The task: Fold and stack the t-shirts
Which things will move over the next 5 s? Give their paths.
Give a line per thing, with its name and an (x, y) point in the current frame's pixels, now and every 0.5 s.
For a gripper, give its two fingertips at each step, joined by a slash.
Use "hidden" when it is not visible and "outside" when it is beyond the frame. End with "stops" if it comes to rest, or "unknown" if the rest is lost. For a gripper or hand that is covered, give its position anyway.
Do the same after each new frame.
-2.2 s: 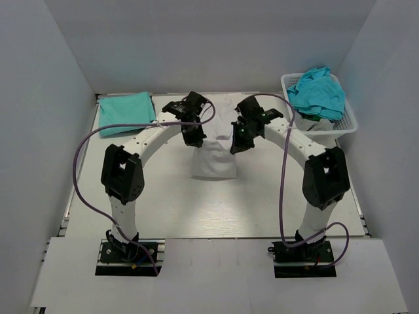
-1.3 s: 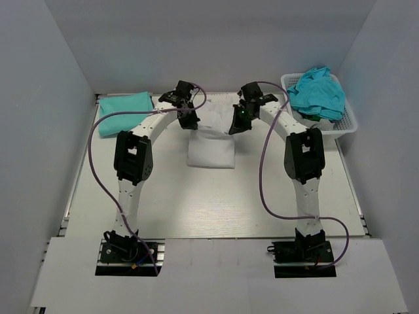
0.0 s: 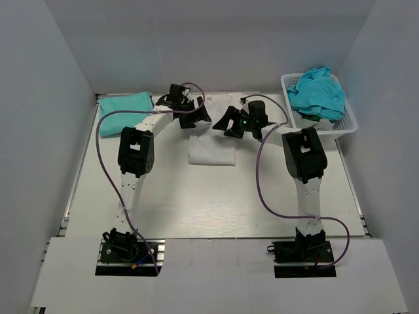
white t-shirt: (212, 130) (213, 129) (213, 129) (213, 129) (213, 129) (213, 129) (214, 131) (217, 144) (221, 170) (225, 179) (227, 169)
robot's left gripper: (196, 127)/(210, 121) (190, 124)/(204, 118) (180, 147)/(198, 141) (184, 166)/(200, 162) (188, 160)/(204, 155) (188, 162)/(198, 159) (195, 163)/(196, 163) (195, 179)/(195, 179) (191, 192)/(191, 192) (200, 171)/(200, 171) (208, 147)/(208, 147)
robot's right gripper: (214, 127)/(224, 133) (217, 123)/(228, 128) (234, 133)/(250, 137) (234, 158)/(250, 163) (233, 158)/(250, 162) (234, 157)/(249, 160) (234, 160)/(236, 161) (239, 170)/(239, 170) (249, 195)/(249, 195) (254, 184)/(254, 184) (253, 160)/(253, 160)

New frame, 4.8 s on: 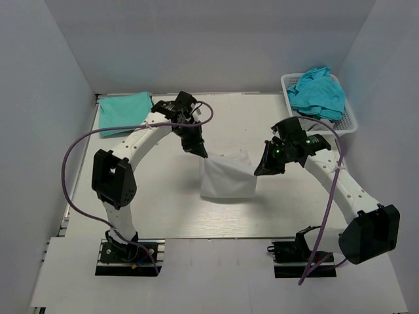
white t-shirt: (228, 175) (225, 161) (221, 152) (217, 145) (217, 145) (216, 148) (215, 162) (214, 174) (214, 174) (213, 173) (211, 171)
robot's left gripper: (207, 156)/(207, 156) (203, 141)/(203, 141) (197, 137)/(197, 137) (180, 137)/(188, 131) (178, 132)/(194, 121) (202, 128)/(217, 119) (196, 152)/(212, 144) (185, 148)/(203, 142) (187, 161)/(197, 158) (191, 160)/(191, 160) (187, 152)/(187, 152)
robot's right gripper: (256, 173)/(256, 173) (248, 147)/(248, 147) (240, 129)/(240, 129) (229, 121)/(231, 122) (226, 119)/(240, 122) (220, 141)/(233, 143) (216, 177)/(229, 176) (227, 161)/(244, 161) (226, 147)/(241, 149) (227, 152)/(227, 152) (229, 144)/(229, 144)

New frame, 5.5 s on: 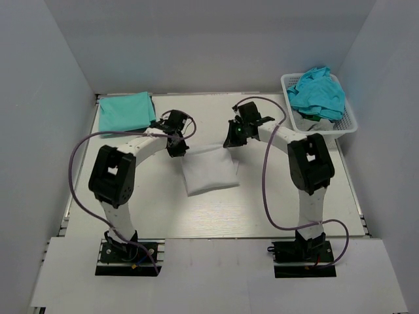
white t-shirt: (209, 169) (208, 163) (208, 162) (208, 162) (208, 162) (208, 162) (203, 155) (181, 133) (151, 107) (138, 106) (132, 110)
robot's left gripper: (182, 155)/(182, 155) (168, 149)/(187, 141) (182, 141)/(200, 133) (181, 150)/(198, 142) (180, 142)/(197, 135) (178, 169)/(194, 164) (191, 162)/(191, 162) (170, 125)/(170, 125) (142, 89)/(142, 89) (127, 94)/(127, 94) (114, 109)/(116, 109)
robot's right gripper: (225, 146)/(225, 146) (219, 136)/(234, 138) (211, 126)/(224, 128) (209, 136)/(220, 141) (214, 133)/(226, 136) (228, 150)/(241, 153) (234, 150)/(249, 152) (246, 154)/(264, 156) (249, 147)/(267, 150) (242, 141)/(260, 144) (238, 138)/(256, 141)

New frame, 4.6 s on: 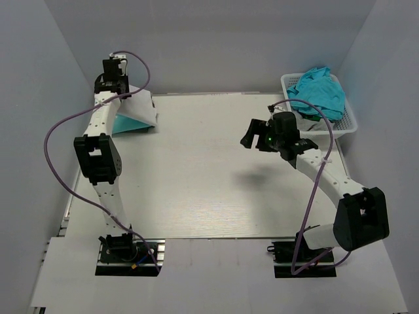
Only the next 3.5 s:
white t-shirt: (136, 106) (132, 110) (131, 111) (131, 112) (129, 113) (126, 114) stops
robot's left gripper: (122, 94)/(122, 94) (107, 111)/(120, 111) (96, 106)/(115, 101) (117, 100)/(134, 93) (109, 114)/(124, 106) (106, 115)/(121, 108) (92, 93)/(110, 85) (131, 135)/(151, 127)
robot's right gripper: (242, 141)/(259, 144) (237, 138)/(254, 141) (234, 137)/(250, 139) (235, 139)/(251, 142) (236, 136)/(253, 138) (234, 136)/(251, 139) (236, 134)/(253, 136) (252, 156)/(270, 157)

